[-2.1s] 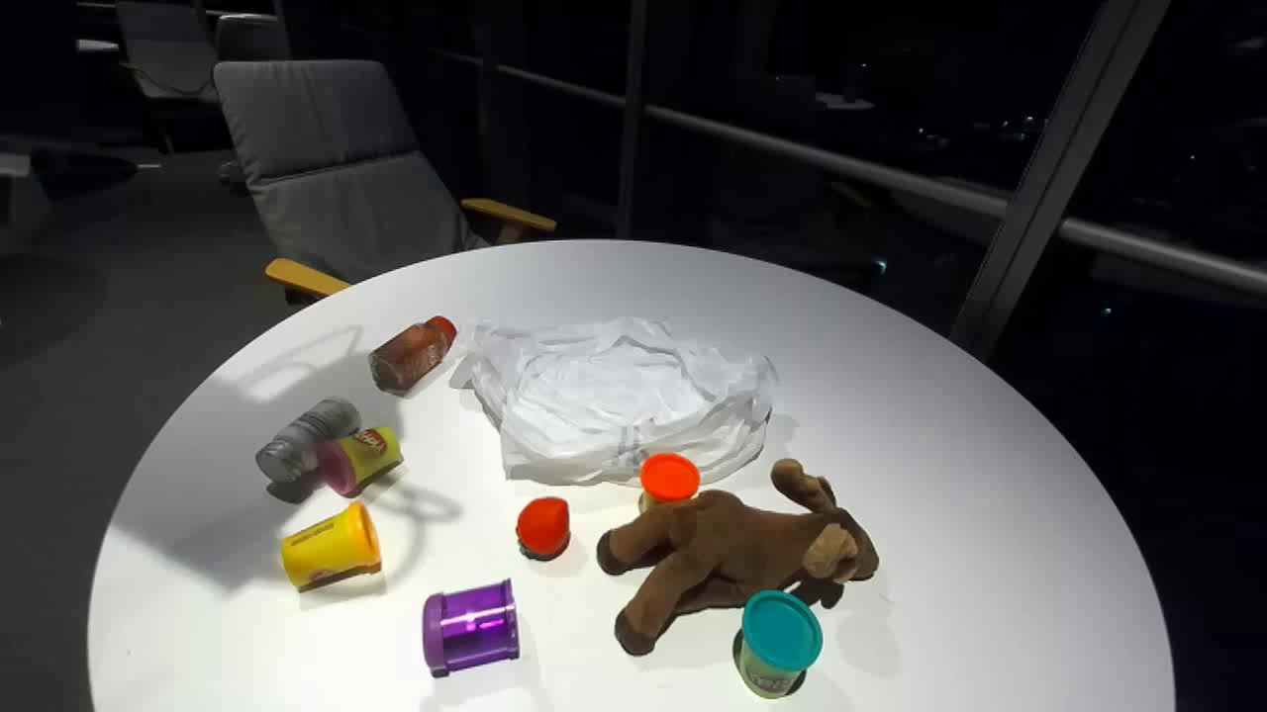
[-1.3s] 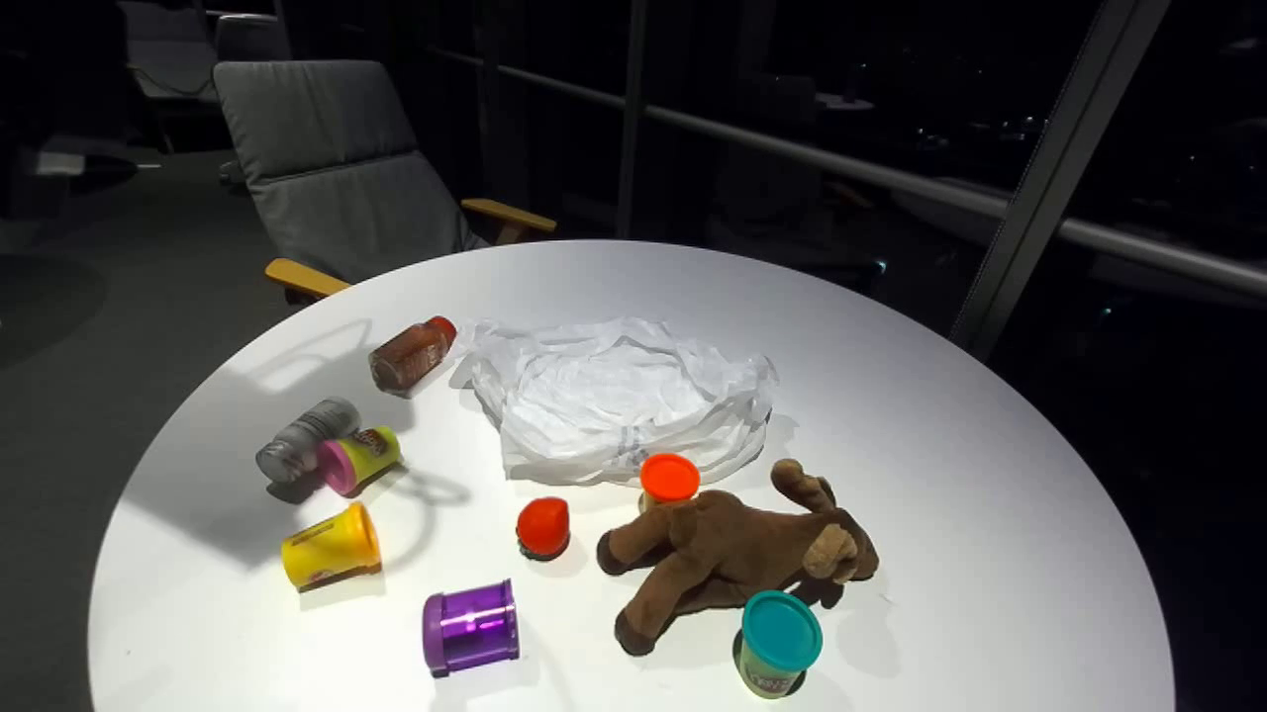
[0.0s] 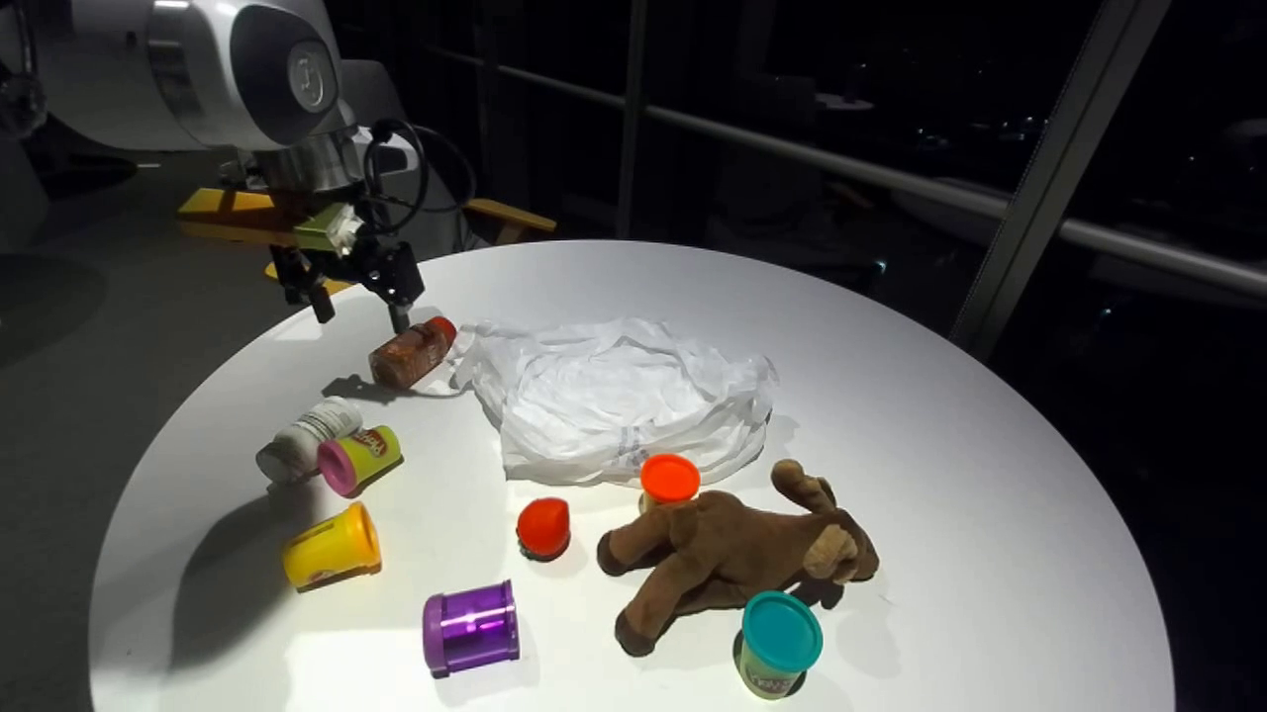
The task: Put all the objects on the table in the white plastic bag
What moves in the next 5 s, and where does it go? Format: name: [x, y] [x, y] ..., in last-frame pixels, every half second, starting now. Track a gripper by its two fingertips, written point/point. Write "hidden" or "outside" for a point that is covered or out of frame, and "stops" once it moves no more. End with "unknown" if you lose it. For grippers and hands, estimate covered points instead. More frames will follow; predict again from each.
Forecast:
brown spice bottle with red cap: [412, 354] [412, 354] [411, 352] [427, 319] [491, 272] [569, 339] [574, 376] stops
white pill bottle: [309, 441] [309, 441] [309, 441] [309, 441] [309, 441] [309, 441] [309, 441] [309, 441] [309, 441] [292, 446] [274, 451]
gripper: [400, 327]/[330, 318] [434, 334]/[368, 326] [435, 352]/[392, 347] [429, 316]/[398, 308] [518, 260]/[489, 247] [584, 342]/[558, 326] [596, 354]/[559, 329] [538, 311]/[490, 282] [430, 400]/[378, 372] [387, 459]/[334, 429] [379, 489]/[337, 461]

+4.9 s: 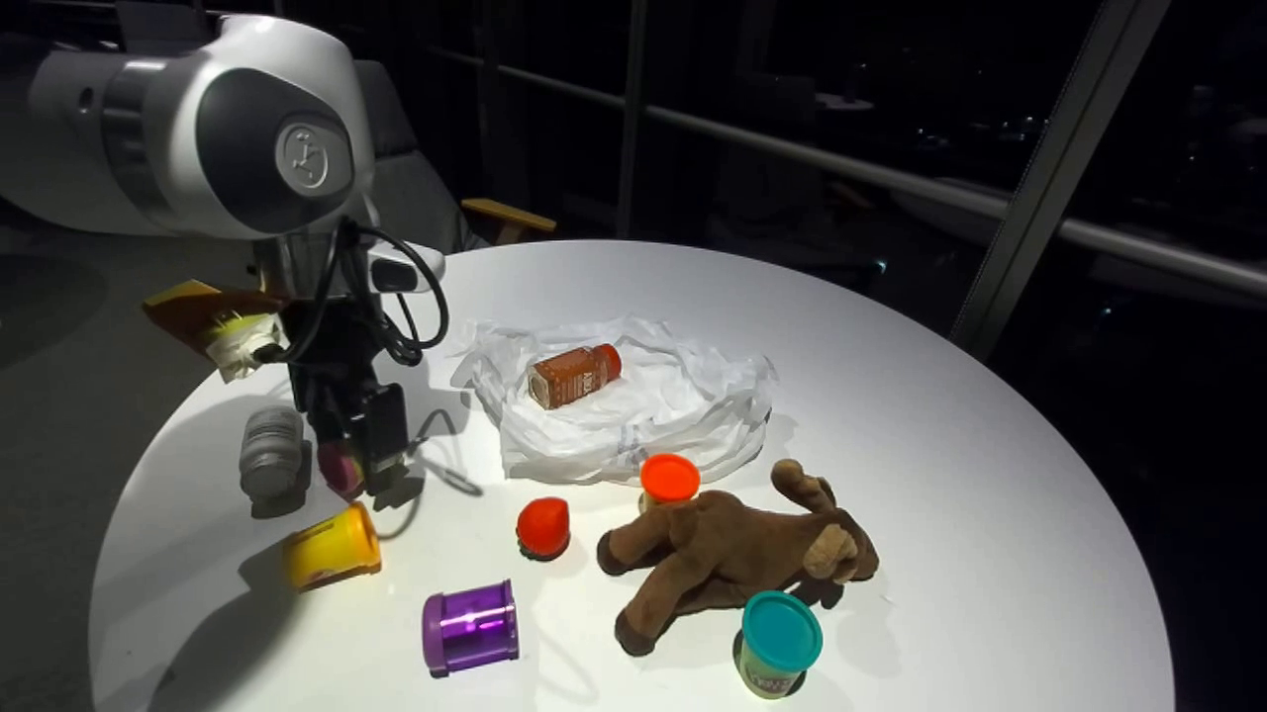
Play-Doh tub with pink lid: [358, 461] [367, 448] [457, 322] [588, 308] [622, 356] [612, 390] stops
white pill bottle: [271, 451] [288, 449] [273, 451] [285, 448] [277, 451] [278, 451] [272, 451] [276, 450] [280, 450] [284, 449] [299, 432]
gripper: [380, 486]/[334, 456] [371, 479]/[347, 458] [468, 354]/[444, 334] [609, 330]/[584, 310] [643, 384]/[619, 360] [636, 345]/[588, 311] [451, 329]/[389, 308] [314, 419]/[225, 412] [321, 435]/[213, 457] [337, 434]/[231, 467] [319, 429]/[263, 445]

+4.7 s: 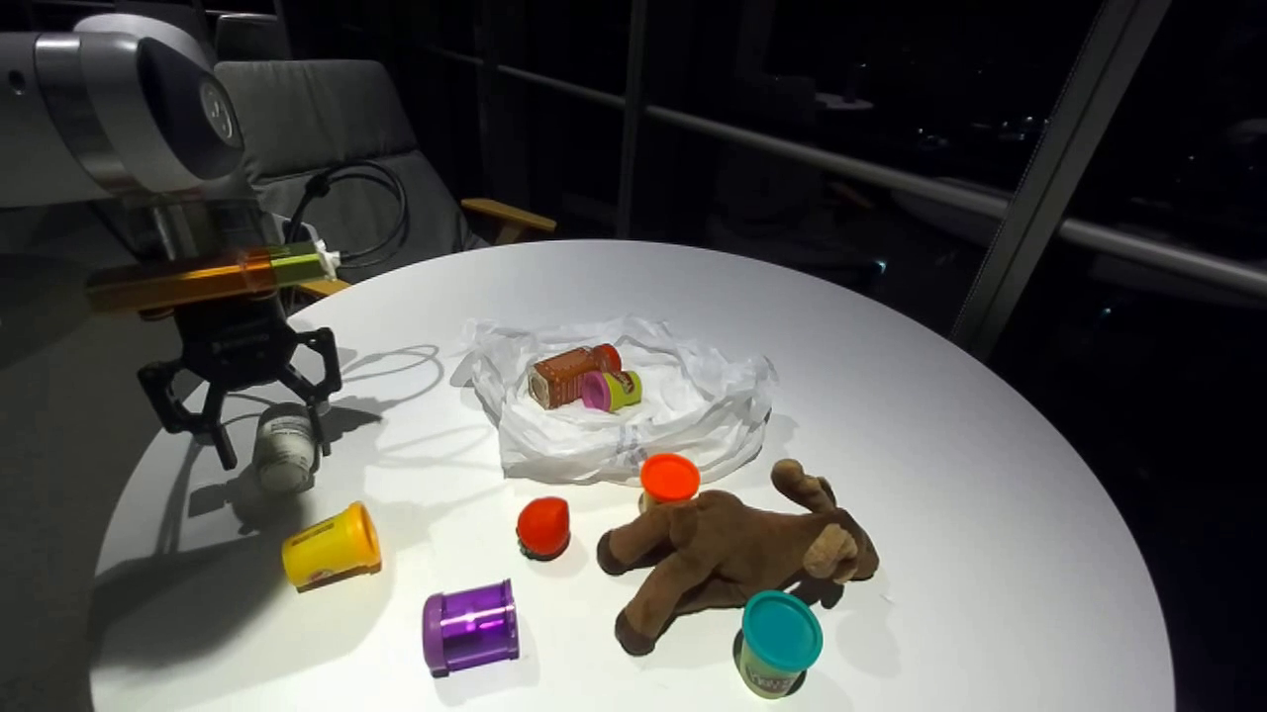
white pill bottle: [285, 449] [310, 418] [444, 332] [595, 313] [646, 363] [658, 390] stops
gripper: [321, 436]/[236, 461] [331, 422]/[275, 436] [459, 310]/[409, 312] [646, 303]/[601, 298] [670, 366]/[635, 352] [675, 388]/[632, 370] [577, 326]/[534, 286] [455, 449]/[438, 386] [358, 542]/[351, 462] [357, 527]/[339, 453] [344, 543]/[325, 467]

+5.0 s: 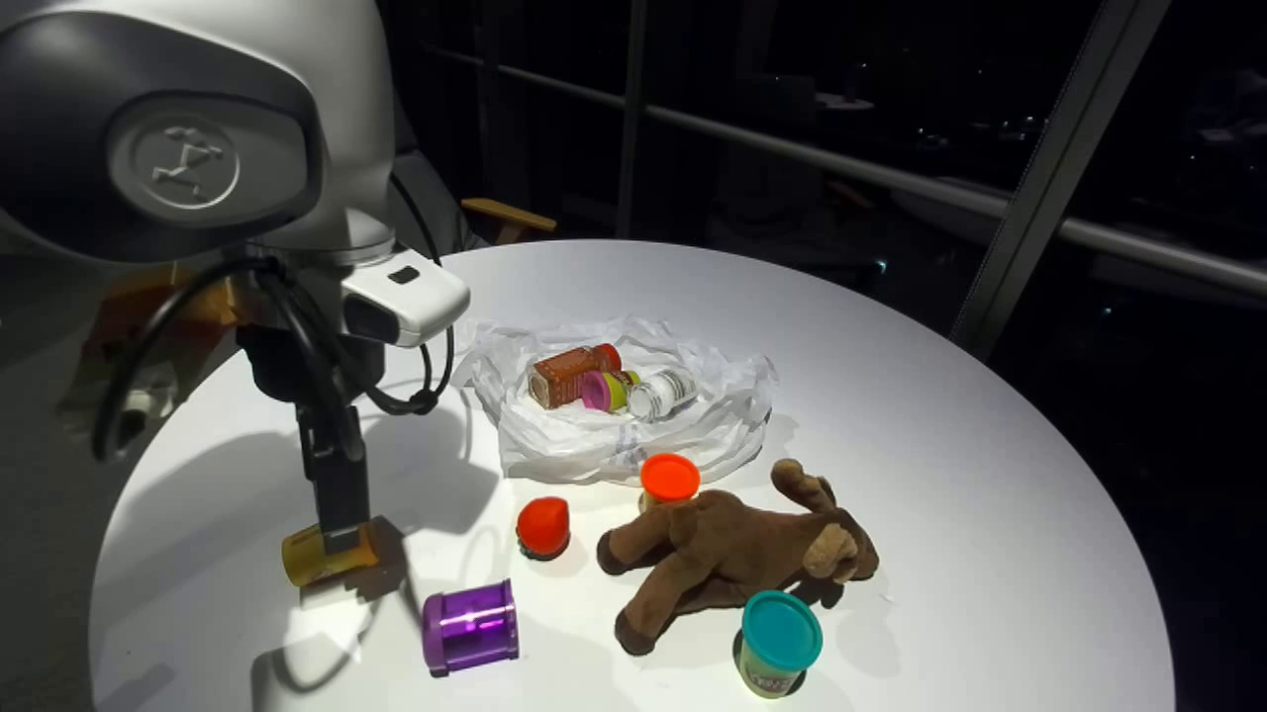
yellow Play-Doh tub: [333, 546] [333, 546] [333, 532] [357, 384] [470, 337] [578, 311] [632, 338] [636, 352] [642, 356] [647, 359] [651, 362]
gripper: [344, 543]/[325, 467] [327, 571]/[311, 496] [329, 559]/[321, 523] [358, 414]/[342, 389] [493, 275]/[473, 256] [587, 334]/[568, 316] [643, 354]/[622, 339] [647, 363]/[619, 344] [664, 348]/[619, 316] [577, 359]/[527, 322] [482, 402]/[439, 344]

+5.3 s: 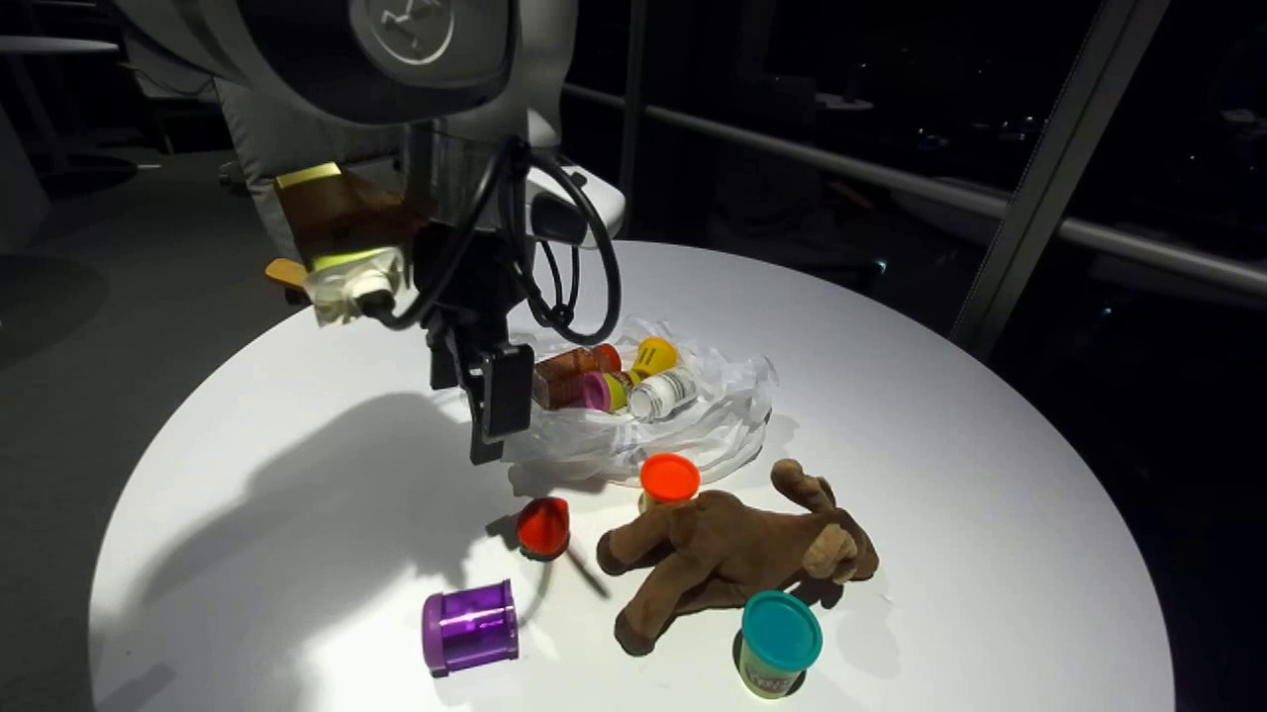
red toy strawberry: [542, 526] [542, 526] [542, 526] [541, 522] [539, 517] [548, 353] [591, 330] [610, 392] [616, 419] stops
gripper: [487, 455]/[446, 389] [493, 531]/[455, 458] [557, 552]/[516, 481] [559, 551]/[526, 494] [551, 549]/[529, 511] [559, 382]/[537, 352] [612, 338]/[589, 314] [620, 411]/[599, 385] [633, 395]/[589, 351] [586, 387]/[538, 326] [454, 480]/[417, 387]

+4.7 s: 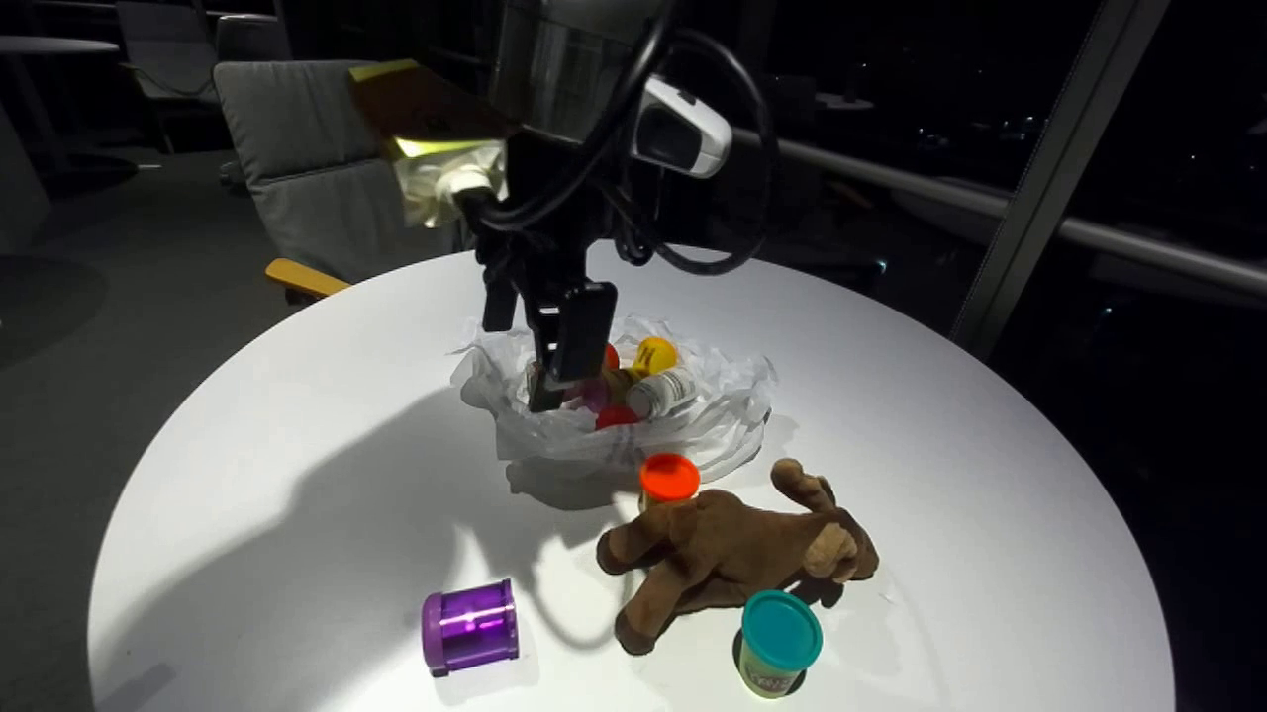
translucent purple container: [471, 627] [471, 627] [471, 627] [471, 627] [461, 626] [437, 630] [419, 636] [418, 637] [418, 637] [416, 624] [465, 537]
gripper: [548, 406]/[501, 335] [438, 525]/[405, 425] [465, 617]/[433, 512] [539, 667]/[499, 565] [553, 632]/[527, 574] [489, 619]/[471, 564] [498, 640]/[475, 569] [556, 642]/[517, 536] [440, 651]/[418, 543] [414, 653]/[402, 579] [447, 596]/[434, 545]

